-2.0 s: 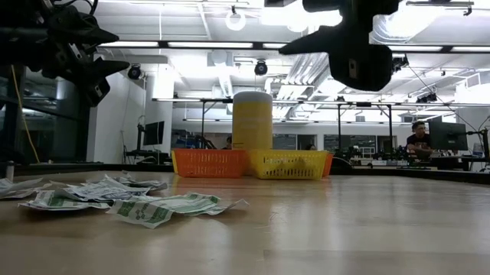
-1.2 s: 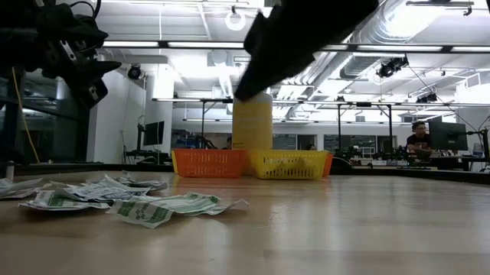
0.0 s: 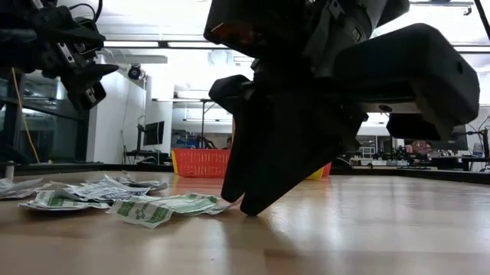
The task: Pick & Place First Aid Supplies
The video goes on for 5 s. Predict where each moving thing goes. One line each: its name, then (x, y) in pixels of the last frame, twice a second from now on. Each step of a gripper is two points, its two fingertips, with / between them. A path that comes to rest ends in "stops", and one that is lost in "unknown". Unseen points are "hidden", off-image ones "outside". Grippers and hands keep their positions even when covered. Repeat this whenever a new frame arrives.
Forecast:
green and white bandage packet: (195, 204) (196, 202) (199, 134) (214, 111) (252, 112) (291, 111) (295, 118) (300, 131) (299, 137) hidden hidden
green and white bandage packet: (145, 210) (150, 208) (187, 179) (198, 183) (193, 197) stops
robot's left gripper: (116, 68)/(103, 41) (116, 68)/(103, 41) (116, 68)/(104, 41) (116, 68)/(104, 41) (118, 69)/(106, 42) (122, 72)/(112, 46) (132, 79)/(127, 55) (135, 82)/(133, 59) stops
robot's right gripper: (248, 217)/(230, 205) (247, 219)/(246, 219) (256, 124)/(256, 124) (235, 66)/(235, 66) (268, 104)/(268, 104) (313, 98)/(313, 98) (304, 111)/(304, 111) (307, 123)/(307, 123) (306, 130)/(306, 130) (310, 145)/(310, 145) (312, 146)/(309, 143)

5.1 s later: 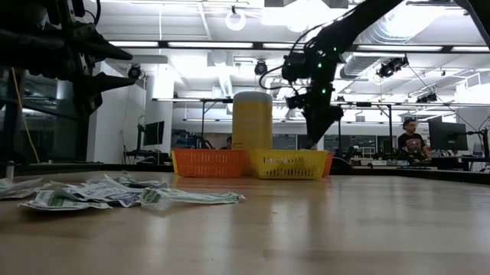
robot's left gripper: (135, 82)/(132, 59) (135, 82)/(132, 59) (129, 78)/(124, 52) (115, 69)/(106, 41) stops
robot's right gripper: (314, 144)/(310, 140) (330, 119)/(330, 118) (302, 88)/(311, 100) (279, 66)/(296, 82) (237, 84)/(262, 108) (151, 72)/(181, 110) (169, 81)/(200, 109) (187, 142)/(226, 156) (210, 165)/(247, 172) (202, 199)/(243, 205) (226, 220)/(246, 220)

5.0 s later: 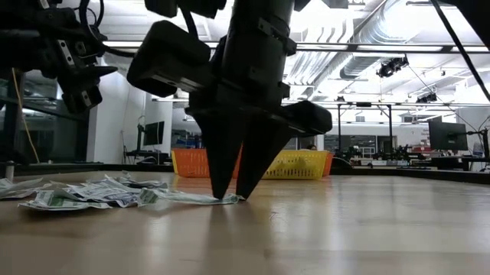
green and white bandage packet: (191, 197) (198, 199) (223, 169) (283, 129) (308, 118) (309, 127) (310, 136) (312, 150) (314, 157) hidden hidden
robot's right gripper: (226, 220)/(246, 220) (250, 235)/(251, 235) (257, 156)/(257, 156) (318, 103)/(318, 103) (319, 102)/(319, 102) (319, 113)/(319, 113) (310, 126)/(310, 126) (311, 140)/(311, 140) (315, 145)/(315, 145) (316, 145)/(315, 145) (314, 133)/(315, 134)

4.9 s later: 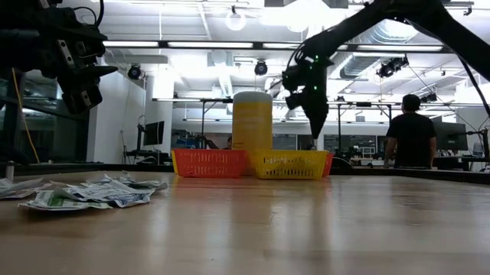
robot's left gripper: (115, 69)/(105, 41) (115, 69)/(105, 41) (115, 69)/(105, 41) (129, 76)/(124, 50) (129, 78)/(124, 53) (117, 90)/(112, 65) (118, 98)/(113, 73) (107, 123)/(100, 100) (81, 168)/(90, 147) (83, 188)/(93, 168) (73, 198)/(83, 179)
robot's right gripper: (317, 138)/(318, 138) (302, 110)/(304, 114) (305, 88)/(306, 94) (275, 67)/(277, 75) (251, 37)/(255, 48) (241, 42)/(245, 51) (261, 88)/(263, 95) (342, 94)/(342, 101) (362, 93)/(361, 101) stops

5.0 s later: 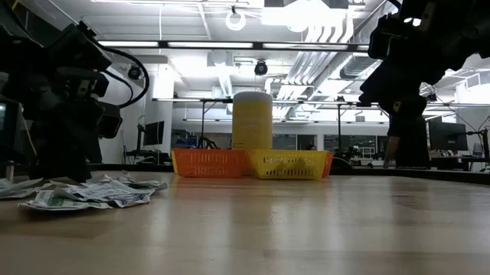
white wipe sachet: (115, 181) (115, 181) (115, 181) (114, 181) (112, 179) (111, 174) (132, 151) (180, 128) (228, 105) (250, 115) (266, 133)
robot's left gripper: (73, 198)/(83, 179) (77, 198)/(86, 180) (80, 199)/(90, 182) (85, 193)/(91, 183) (98, 180)/(100, 176) (95, 173)/(95, 173) (127, 140)/(127, 140) (185, 100)/(185, 100) (223, 91)/(223, 91) (265, 112)/(265, 112) (274, 135)/(274, 135)
robot's right gripper: (362, 91)/(360, 99) (361, 89)/(360, 98) (361, 89)/(360, 98) (361, 90)/(359, 98) (361, 89)/(360, 98) (361, 89)/(360, 98) (361, 89)/(360, 98) (360, 90)/(359, 98) (356, 91)/(356, 99) (357, 94)/(356, 101) (369, 72)/(367, 80)

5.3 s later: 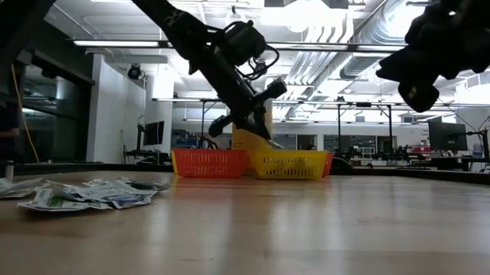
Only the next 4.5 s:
white wipe sachet: (275, 144) (277, 155) (281, 167) stops
robot's left gripper: (269, 137)/(269, 137) (269, 148)/(269, 148) (266, 145)/(275, 140) (227, 126)/(240, 122) (155, 141)/(170, 135) (96, 159)/(118, 154) (92, 171)/(116, 166) (92, 190)/(117, 184) (90, 199)/(113, 192) (95, 198)/(107, 194)
robot's right gripper: (380, 64)/(377, 72) (380, 68)/(377, 73) (382, 66)/(379, 73) (383, 69)/(380, 76) stops

